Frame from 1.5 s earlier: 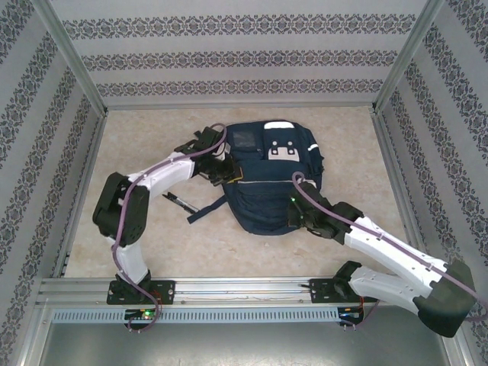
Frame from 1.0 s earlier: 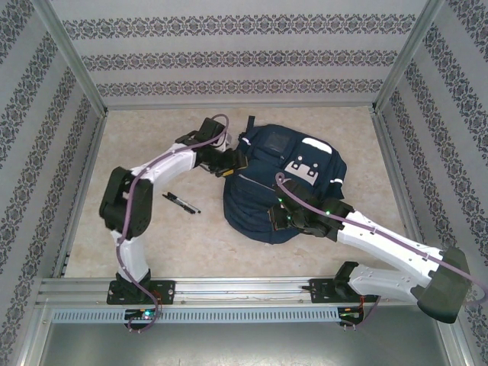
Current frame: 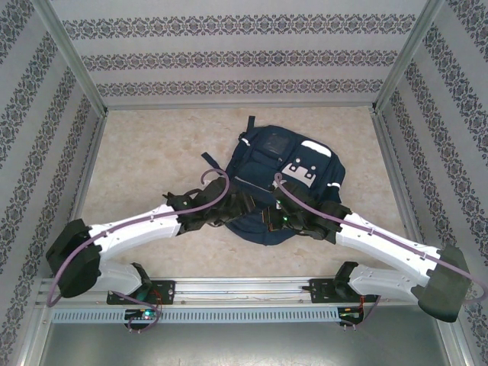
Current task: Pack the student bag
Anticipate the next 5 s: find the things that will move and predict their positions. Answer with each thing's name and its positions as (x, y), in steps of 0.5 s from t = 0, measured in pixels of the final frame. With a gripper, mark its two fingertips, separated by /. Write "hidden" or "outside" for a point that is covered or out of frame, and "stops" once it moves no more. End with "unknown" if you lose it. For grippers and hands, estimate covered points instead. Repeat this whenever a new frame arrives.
navy blue backpack: (281, 182) (278, 182) (276, 181) (274, 181) (273, 181) stops
robot's left gripper: (234, 212)/(250, 204) (237, 209)/(249, 201) (244, 205)/(244, 205) (238, 195)/(238, 195) (241, 197)/(241, 197) (239, 199)/(239, 199) (239, 200)/(239, 200) (233, 201)/(239, 200) (232, 202)/(243, 200) (234, 199)/(249, 196) (238, 195)/(239, 194)
robot's right gripper: (265, 215)/(266, 215) (259, 218)/(259, 218) (258, 219)/(258, 218) (274, 221)/(275, 221) (307, 208)/(308, 209) (316, 197)/(316, 198) (319, 192)/(319, 192) (324, 189)/(332, 192) (295, 208)/(304, 208) (289, 203)/(300, 205) (290, 204)/(303, 207)

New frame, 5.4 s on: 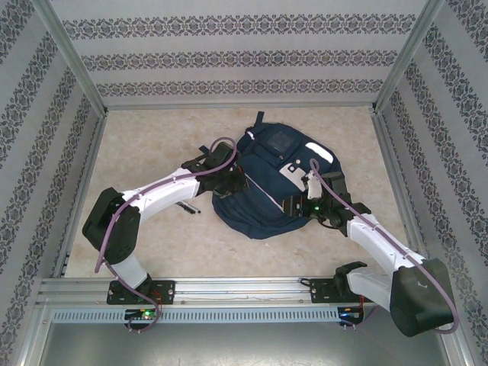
robot's left gripper: (245, 188)/(245, 187) (242, 185)/(243, 185) (242, 185)/(242, 185) (240, 184)/(240, 184) (236, 184)/(236, 184) (232, 191)/(232, 191) (231, 193)/(231, 193) stops
robot's right gripper: (283, 205)/(294, 205) (275, 214)/(285, 213) (286, 206)/(299, 207) (271, 216)/(282, 214) (266, 219)/(273, 214) (276, 229)/(278, 211) (282, 226)/(282, 218) (279, 227)/(279, 221) (274, 234)/(274, 233) (275, 232)/(276, 220) (272, 227)/(272, 227)

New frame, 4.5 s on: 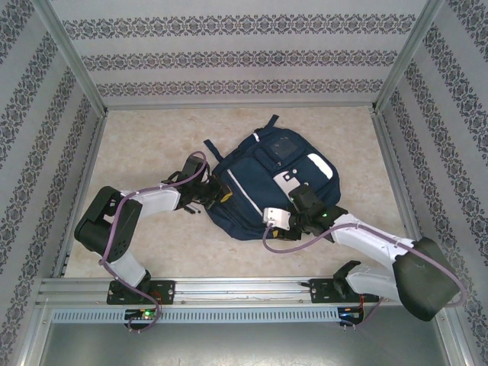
robot's left gripper: (230, 194)/(230, 194) (229, 194)/(229, 194) (229, 194)/(229, 194) (230, 191)/(230, 191) (230, 194)/(231, 194) (230, 198)/(237, 190) (256, 207)/(269, 217) (260, 208)/(271, 221) (265, 208)/(276, 219) (274, 209)/(275, 210) (274, 201)/(276, 202)
robot's right gripper: (275, 232)/(276, 220) (272, 227)/(272, 227) (271, 228)/(272, 221) (276, 228)/(279, 218) (271, 228)/(272, 225) (271, 225)/(272, 215) (308, 178)/(328, 180) (308, 195)/(323, 205) (305, 206)/(319, 215) (305, 216)/(314, 222) (290, 205)/(296, 209)

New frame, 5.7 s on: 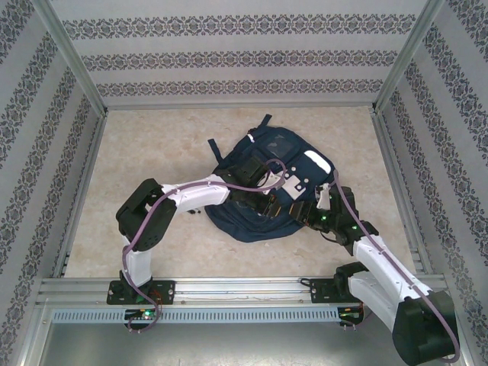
robot's left gripper: (276, 212)/(278, 212) (276, 212)/(278, 213) (277, 213)/(277, 213) (275, 208)/(275, 208) (272, 205)/(272, 205) (273, 204)/(273, 204) (280, 200)/(280, 200) (258, 176)/(266, 174) (229, 207)/(238, 208) (222, 208)/(228, 214) (228, 208)/(233, 216)
robot's right gripper: (290, 210)/(297, 213) (289, 212)/(295, 215) (284, 216)/(291, 219) (274, 219)/(283, 211) (269, 218)/(269, 217) (259, 224)/(259, 223) (249, 229)/(254, 222) (265, 218)/(270, 205) (269, 222)/(269, 205) (273, 213)/(272, 206) (268, 213)/(268, 210)

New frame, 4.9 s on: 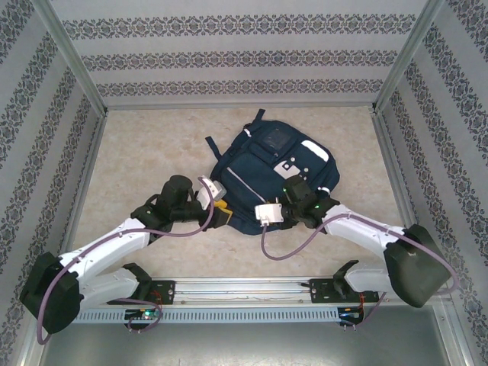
navy blue backpack: (273, 177) (273, 177) (272, 178) (272, 178) (272, 178) (273, 178) (275, 178) (276, 178) (279, 181) (280, 185) (280, 189)
robot's left gripper: (227, 206)/(232, 214) (240, 209)/(243, 218) (248, 208)/(249, 216) (248, 207)/(250, 215) (246, 201)/(249, 212) (252, 206)/(253, 211) (256, 209)/(257, 214) (248, 199)/(248, 200) (240, 196)/(240, 196) (247, 203)/(247, 203) (221, 191)/(222, 191)
robot's right gripper: (270, 216)/(268, 207) (268, 202)/(268, 202) (265, 204)/(265, 204) (265, 205)/(265, 205) (265, 206)/(265, 206) (266, 207)/(266, 207) (267, 208)/(267, 208) (268, 205)/(268, 205) (265, 217)/(267, 205) (259, 209)/(261, 202) (271, 213)/(270, 205)

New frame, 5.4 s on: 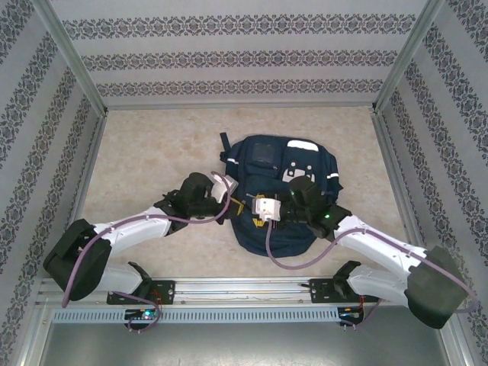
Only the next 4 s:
robot's left gripper: (242, 206)/(242, 206) (238, 200)/(238, 200) (227, 192)/(230, 193) (189, 187)/(206, 186) (157, 210)/(181, 201) (166, 207)/(176, 202) (169, 209)/(178, 204) (169, 202)/(178, 197) (171, 205)/(179, 201)
robot's right gripper: (254, 218)/(255, 203) (258, 209)/(258, 208) (259, 225)/(258, 211) (249, 220)/(268, 198) (248, 222)/(264, 217) (247, 237)/(261, 233) (240, 242)/(256, 236) (234, 244)/(250, 237) (223, 254)/(240, 243)

